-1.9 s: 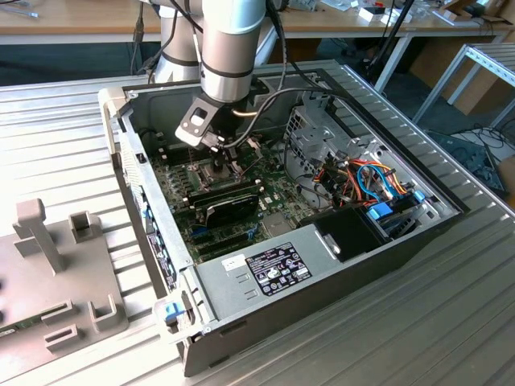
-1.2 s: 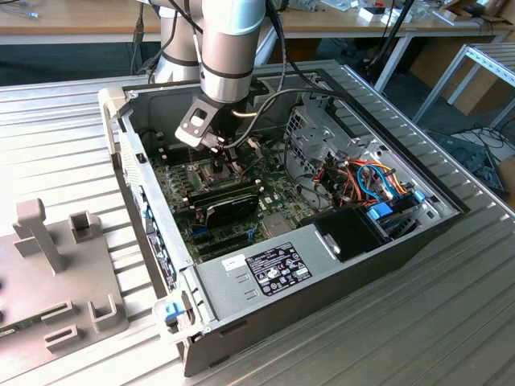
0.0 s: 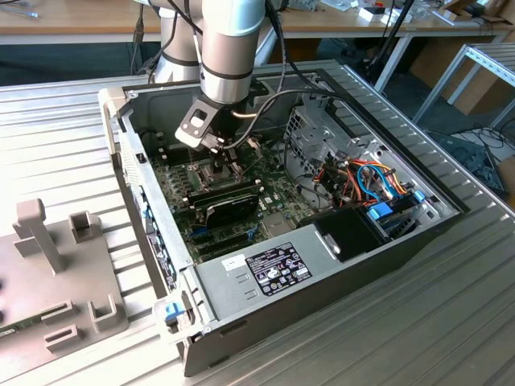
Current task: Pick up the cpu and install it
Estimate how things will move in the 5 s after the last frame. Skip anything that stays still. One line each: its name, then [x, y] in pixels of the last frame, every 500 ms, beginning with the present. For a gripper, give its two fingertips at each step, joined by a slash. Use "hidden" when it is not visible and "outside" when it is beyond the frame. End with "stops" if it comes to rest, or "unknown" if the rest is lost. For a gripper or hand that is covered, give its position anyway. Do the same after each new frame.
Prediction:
gripper: [218, 168]/[218, 167] [218, 168]/[218, 168] [218, 168]/[218, 168] [218, 168]/[218, 168] [218, 167]/[218, 167] [219, 164]/[218, 164] [220, 158]/[220, 158] [220, 153]/[220, 153] stops

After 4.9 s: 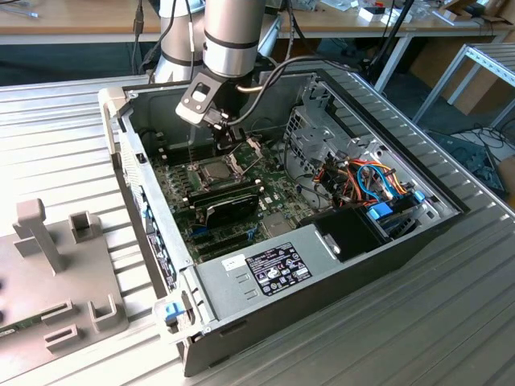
gripper: [221, 152]/[221, 151] [221, 150]/[221, 150] [221, 146]/[221, 146] [222, 143]/[222, 143] [222, 142]/[222, 141] [222, 142]/[222, 141] [222, 141]/[222, 141] [224, 141]/[224, 141] [229, 140]/[229, 140] [235, 139]/[235, 139] [240, 138]/[240, 138]

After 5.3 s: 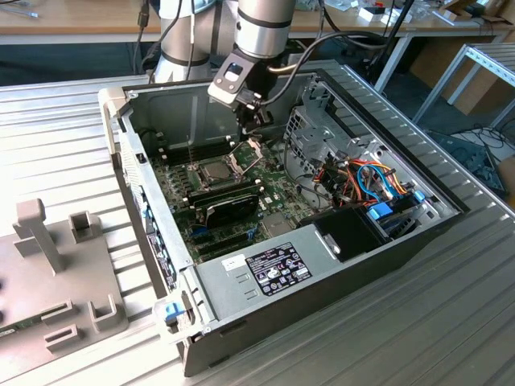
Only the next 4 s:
gripper: [244, 137]/[244, 137] [252, 135]/[252, 135] [257, 134]/[257, 134] [262, 133]/[262, 133] [268, 132]/[268, 132] [270, 134]/[270, 134] [269, 138]/[269, 138] stops

